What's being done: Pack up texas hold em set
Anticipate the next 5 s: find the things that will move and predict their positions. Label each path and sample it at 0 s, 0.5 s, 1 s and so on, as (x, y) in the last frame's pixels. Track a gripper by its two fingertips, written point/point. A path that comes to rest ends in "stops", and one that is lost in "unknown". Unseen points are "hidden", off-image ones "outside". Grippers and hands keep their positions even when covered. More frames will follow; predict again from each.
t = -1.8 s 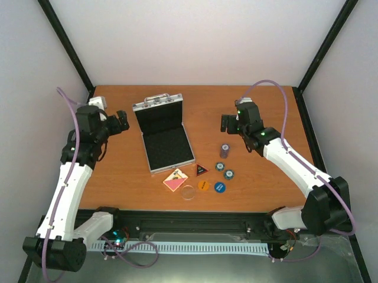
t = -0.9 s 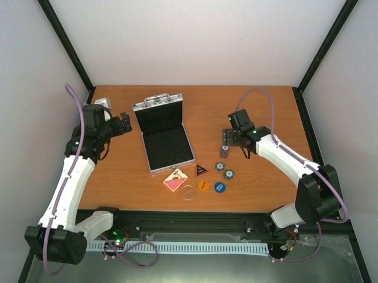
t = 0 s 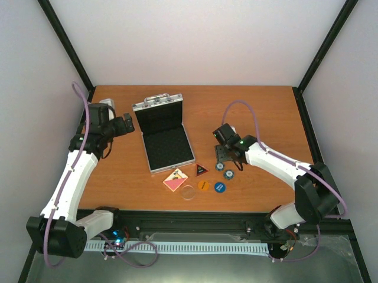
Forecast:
purple chip stack: hidden hidden (224, 151) (224, 151) (224, 151) (225, 151) (225, 151) (226, 151) (221, 143) (210, 133) (198, 131)
robot's right gripper: (220, 153)/(235, 151) (218, 150)/(232, 148) (218, 149)/(231, 147) (218, 147)/(231, 145) (220, 147)/(230, 146) (221, 147)/(232, 146) (221, 149)/(231, 148) (223, 149)/(231, 148) (222, 147)/(230, 146) (209, 130)/(217, 129) (194, 129)/(201, 129)

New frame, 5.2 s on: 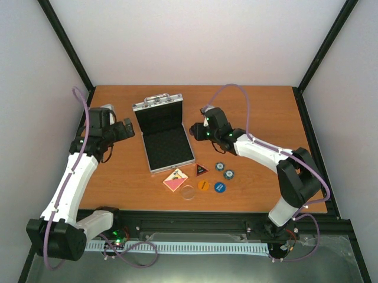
robot's right gripper: (192, 128)/(200, 127) (183, 131)/(190, 130) (179, 127)/(187, 126) (175, 124)/(183, 122) (174, 122)/(182, 121) (175, 123)/(182, 121) (175, 123)/(182, 122) (176, 125)/(183, 124) (176, 126)/(183, 125) (176, 129)/(187, 128) (178, 130)/(192, 128)

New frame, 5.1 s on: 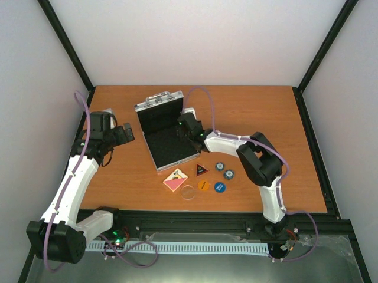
robot's right gripper: (178, 128)/(192, 125) (174, 130)/(186, 125) (179, 133)/(191, 128) (180, 136)/(192, 131) (178, 138)/(188, 133) (179, 137)/(187, 133) (180, 136)/(187, 133) (179, 133)/(186, 131) (178, 133)/(187, 130) (178, 131)/(190, 126) (195, 137)/(207, 134)

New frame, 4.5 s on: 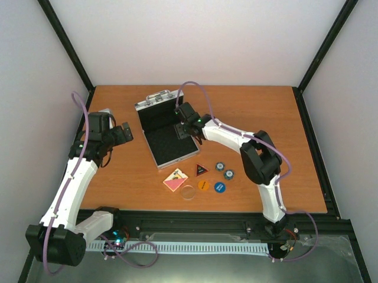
robot's right gripper: (178, 130)/(190, 126) (196, 139)/(208, 136) (214, 162)/(232, 159) (220, 170)/(241, 169) (221, 171)/(239, 171) (222, 173)/(238, 173) (222, 173)/(236, 173) (223, 174)/(234, 174) stops

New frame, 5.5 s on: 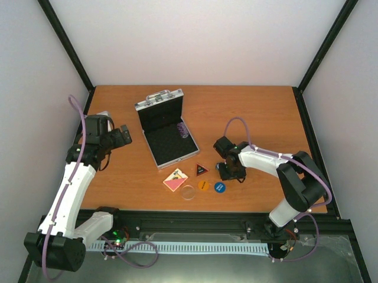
blue-green chip stack: (229, 175) hidden hidden hidden hidden (201, 147) (199, 148) (197, 155) (194, 159) (191, 161) (191, 160)
robot's left gripper: (105, 138)/(128, 131) (106, 139)/(128, 132) (119, 138)/(140, 133) (133, 143)/(150, 138) (142, 147)/(158, 142) (153, 146)/(170, 142) (154, 147)/(171, 144) (164, 147)/(179, 145) (173, 151)/(185, 148) (183, 159)/(193, 156) (189, 158)/(198, 155)
robot's right gripper: (225, 177)/(234, 176) (226, 172)/(234, 171) (223, 165)/(231, 164) (213, 159)/(221, 157) (202, 155)/(210, 153) (200, 151)/(209, 150) (195, 148)/(203, 147) (196, 155)/(203, 151) (189, 164)/(195, 158) stops

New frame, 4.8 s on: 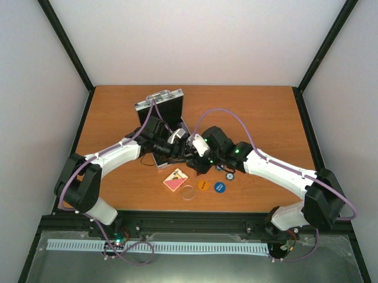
robot's left gripper: (187, 161)/(197, 157) (191, 158)/(197, 155) (193, 161)/(199, 158) (197, 162)/(200, 161) (197, 162)/(200, 161) (198, 160)/(200, 160) (198, 159)/(199, 158) (198, 161)/(199, 160) (200, 161)/(200, 161) (199, 160)/(199, 160) (194, 159)/(194, 159)
robot's right gripper: (188, 164)/(193, 158) (188, 165)/(194, 159) (188, 165)/(194, 159) (189, 166)/(195, 160) (190, 166)/(196, 160) (190, 164)/(197, 158) (188, 163)/(197, 154) (189, 163)/(206, 149) (193, 154)/(212, 142) (203, 147)/(225, 140) (215, 153)/(236, 151)

